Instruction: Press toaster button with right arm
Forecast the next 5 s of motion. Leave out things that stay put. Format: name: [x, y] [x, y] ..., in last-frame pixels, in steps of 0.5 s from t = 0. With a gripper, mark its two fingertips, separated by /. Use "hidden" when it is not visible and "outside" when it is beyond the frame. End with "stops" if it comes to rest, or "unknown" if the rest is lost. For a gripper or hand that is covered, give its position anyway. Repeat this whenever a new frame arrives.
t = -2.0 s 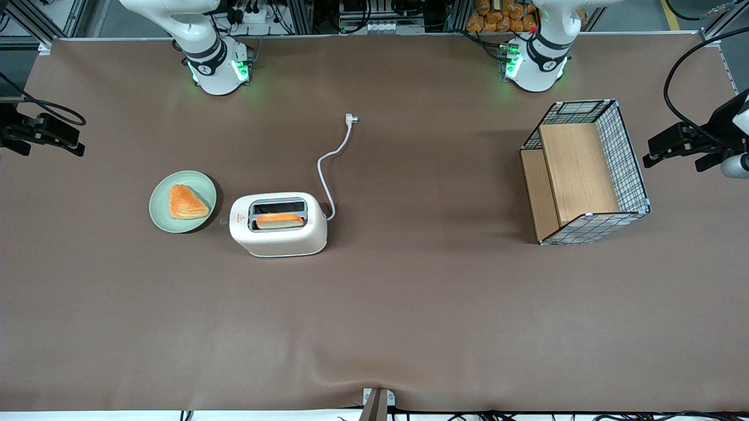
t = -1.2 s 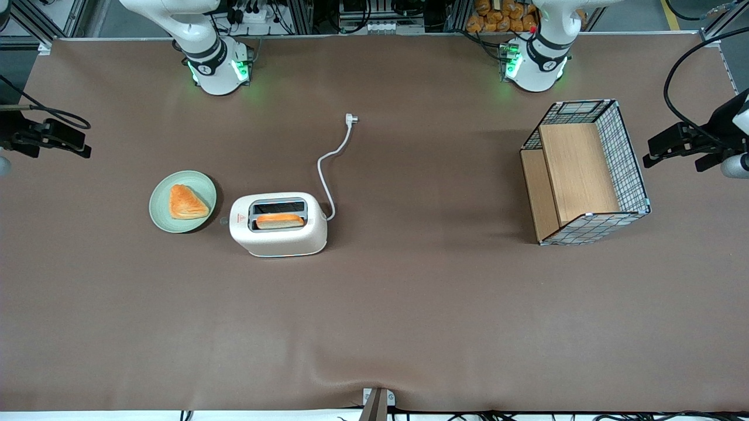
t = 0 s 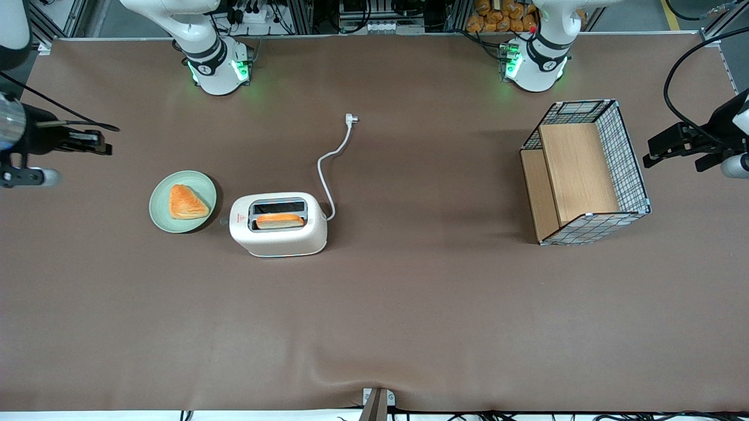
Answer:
gripper: [104, 150]/[111, 150] [160, 167]/[160, 167] [198, 182]/[199, 182] [208, 201]/[208, 201] [218, 214]/[218, 214] [220, 218]/[220, 218] [221, 220]/[221, 220] [223, 223]/[223, 223] [225, 225]/[225, 225] stops

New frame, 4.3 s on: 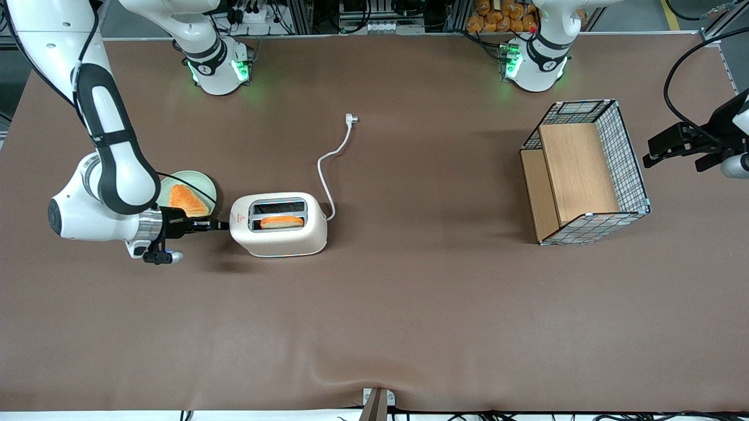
gripper: [226, 225]/[226, 225] [228, 227]/[228, 227] [229, 228]/[229, 228] [229, 228]/[229, 228] [228, 228]/[229, 228] [226, 229]/[227, 229] [219, 232]/[220, 232] [194, 235]/[211, 231] [161, 234]/[186, 229] [115, 212]/[148, 207] [97, 192]/[135, 190]

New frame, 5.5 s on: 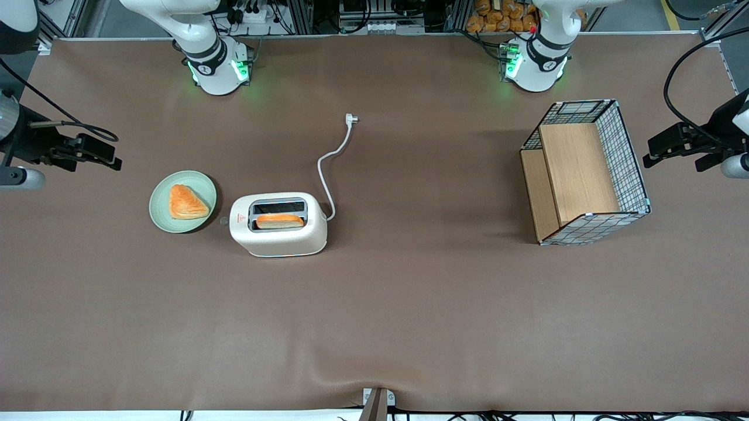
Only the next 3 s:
gripper: [77, 167]/[119, 166] [46, 155]/[92, 154] [37, 150]/[85, 151] stops

